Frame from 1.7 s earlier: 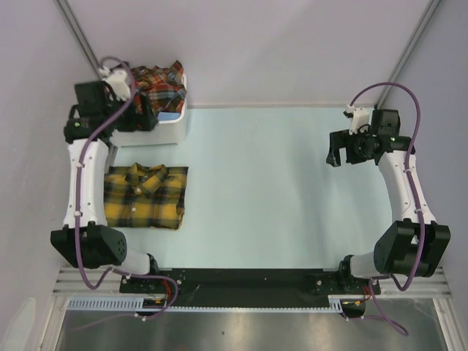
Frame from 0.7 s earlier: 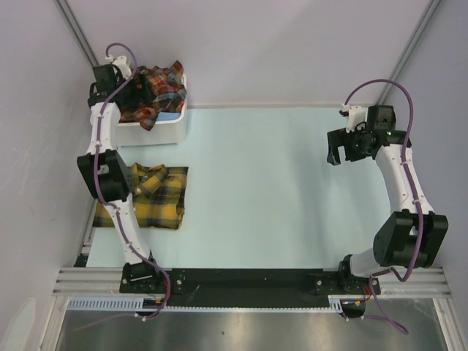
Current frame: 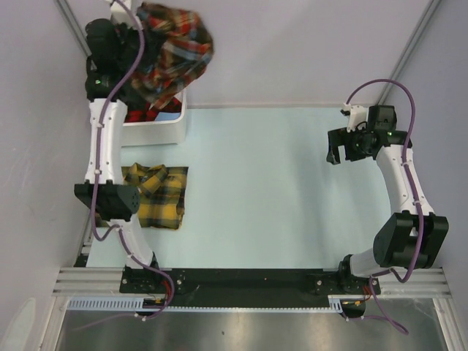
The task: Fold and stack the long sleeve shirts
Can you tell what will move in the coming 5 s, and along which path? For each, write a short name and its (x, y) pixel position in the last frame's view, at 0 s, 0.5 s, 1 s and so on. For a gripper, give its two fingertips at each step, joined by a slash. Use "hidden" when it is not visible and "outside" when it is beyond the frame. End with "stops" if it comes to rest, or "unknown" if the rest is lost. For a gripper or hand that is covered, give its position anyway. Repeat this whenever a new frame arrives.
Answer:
red and brown plaid shirt: (167, 56) (200, 103) (234, 150) (260, 178) (273, 174) (286, 170) (288, 169) (283, 168) (272, 186) stops
robot's left gripper: (165, 36)/(165, 36) (243, 49)/(257, 59) (197, 172)/(211, 174) (196, 184)/(211, 187) (220, 198)/(220, 198) (257, 178)/(259, 194) (245, 139)/(251, 154) (222, 187)/(222, 187) (221, 192)/(223, 206) (218, 161)/(230, 169) (209, 162)/(222, 169)
robot's right gripper: (328, 159)/(350, 154) (334, 150)/(356, 148) (315, 182)/(335, 172) (285, 190)/(298, 176) (310, 186)/(310, 186) (331, 151)/(349, 146) (315, 198)/(329, 203) (343, 173)/(343, 173) (345, 161)/(359, 159) (276, 160)/(292, 155) (273, 167)/(273, 167)

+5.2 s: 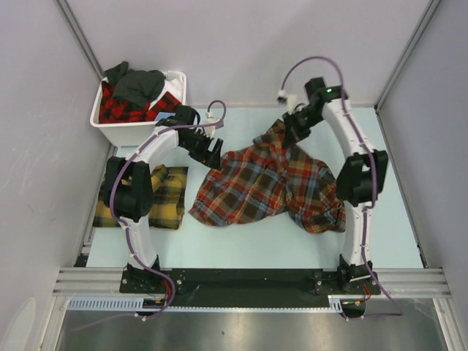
red and brown plaid shirt: (272, 184) (279, 191) (284, 198) (285, 200) (280, 209) (273, 215) (273, 214) (281, 203) (278, 210) stops
robot's left gripper: (208, 162)/(221, 169) (212, 166)/(223, 173) (211, 162)/(222, 169) (263, 167)/(271, 181) (222, 212)/(222, 212) (203, 204)/(207, 217) (203, 184)/(212, 197) (216, 162)/(225, 172) (223, 153)/(233, 161) (270, 136)/(283, 143) (285, 155)/(297, 159)
robot's right gripper: (283, 148)/(283, 148) (287, 167)/(287, 167) (276, 211)/(278, 185) (322, 172)/(337, 172) (328, 202)/(328, 202) (323, 162)/(335, 157) (288, 165)/(299, 164) (322, 129)/(322, 129) (307, 198)/(307, 198) (319, 204)/(319, 204) (316, 204)/(316, 204)

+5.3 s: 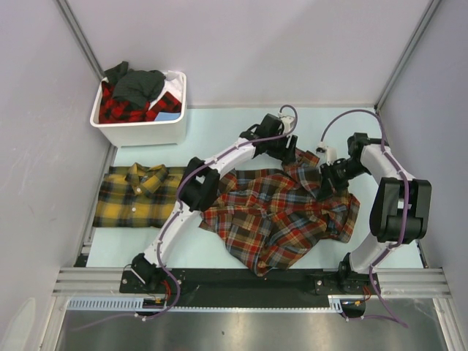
red and brown plaid shirt: (278, 211) (278, 211) (280, 201) (279, 203) (279, 203) (279, 203) (281, 206) (279, 211) (278, 216) stops
robot's left gripper: (283, 156)/(295, 161) (297, 165)/(297, 165) (284, 93)/(284, 93) (288, 94)/(288, 94) (284, 86)/(284, 86) (284, 89)/(284, 89) (262, 154)/(262, 173) (228, 164)/(229, 166) (198, 193)/(199, 196) (198, 177)/(203, 192) (212, 188)/(213, 204)
robot's right gripper: (318, 198)/(318, 198) (320, 195)/(320, 195) (318, 150)/(322, 149) (312, 151)/(324, 147) (302, 164)/(311, 160) (307, 151)/(307, 151) (330, 138)/(330, 138) (339, 158)/(339, 158) (351, 182)/(351, 182) (351, 214)/(351, 214) (352, 212)/(352, 212)

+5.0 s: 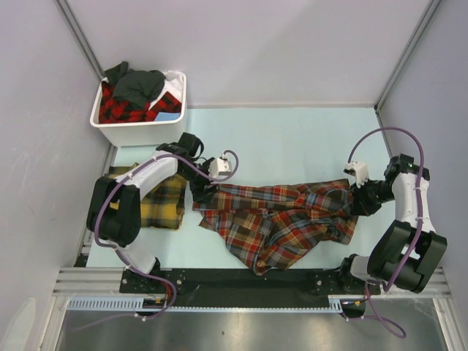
red and brown plaid shirt: (276, 219) (277, 216) (279, 194) (298, 141) (301, 112) (297, 109) (305, 100) (308, 108) (294, 155) (270, 197) (269, 190)
robot's left gripper: (210, 186)/(212, 203) (213, 191)/(213, 191) (211, 144)/(211, 144) (211, 96)/(211, 96) (203, 27)/(203, 27) (203, 37)/(203, 37) (204, 14)/(204, 14) (146, 18)/(146, 18) (197, 57)/(197, 57) (221, 120)/(221, 120) (213, 114)/(213, 114)
robot's right gripper: (351, 213)/(351, 213) (353, 206)/(353, 206) (367, 145)/(367, 145) (386, 85)/(386, 85) (455, 10)/(455, 10) (431, 25)/(431, 25) outside outside (443, 17)/(443, 17) (333, 109)/(333, 109) (319, 103)/(324, 99)

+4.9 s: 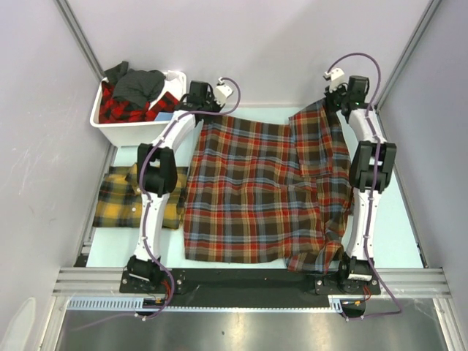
robot's left gripper: (216, 115)/(216, 115) (205, 115)/(216, 126) (206, 132)/(217, 144) (204, 148)/(214, 160) (201, 159)/(211, 169) (207, 119)/(219, 131) (209, 111)/(217, 124) (206, 114)/(212, 125) (206, 116)/(211, 125) (210, 125)/(210, 125) (210, 124)/(210, 124)
robot's right gripper: (325, 102)/(325, 102) (348, 119)/(367, 110) (363, 170)/(368, 173) (356, 185)/(357, 187) (366, 179)/(372, 181) (350, 137)/(359, 138) (318, 138)/(326, 139) (313, 139)/(323, 140) (324, 146)/(334, 148) stops

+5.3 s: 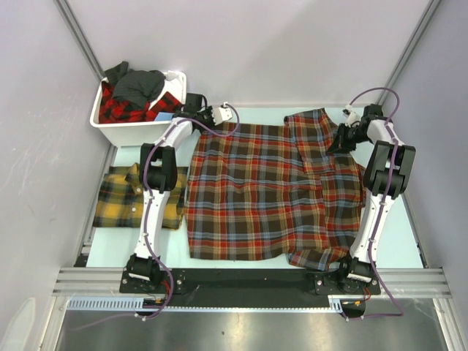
red and brown plaid shirt: (274, 191) (275, 191) (275, 192) (277, 201) (277, 206) stops
robot's left gripper: (210, 124)/(210, 124) (210, 119)/(210, 119) (208, 122)/(208, 122) (200, 138)/(200, 138) (205, 176)/(205, 176) (202, 181)/(204, 199) (215, 160)/(225, 184) (251, 175)/(262, 196) (309, 176)/(317, 197) (303, 179)/(312, 198) (311, 186)/(311, 186)
robot's right gripper: (328, 152)/(328, 152) (334, 134)/(334, 134) (344, 129)/(344, 129) (364, 142)/(364, 142) (366, 167)/(366, 167) (356, 170)/(356, 170) (301, 168)/(301, 168) (307, 158)/(315, 161) (327, 174)/(333, 178) (337, 174)/(342, 179) (336, 177)/(342, 181)

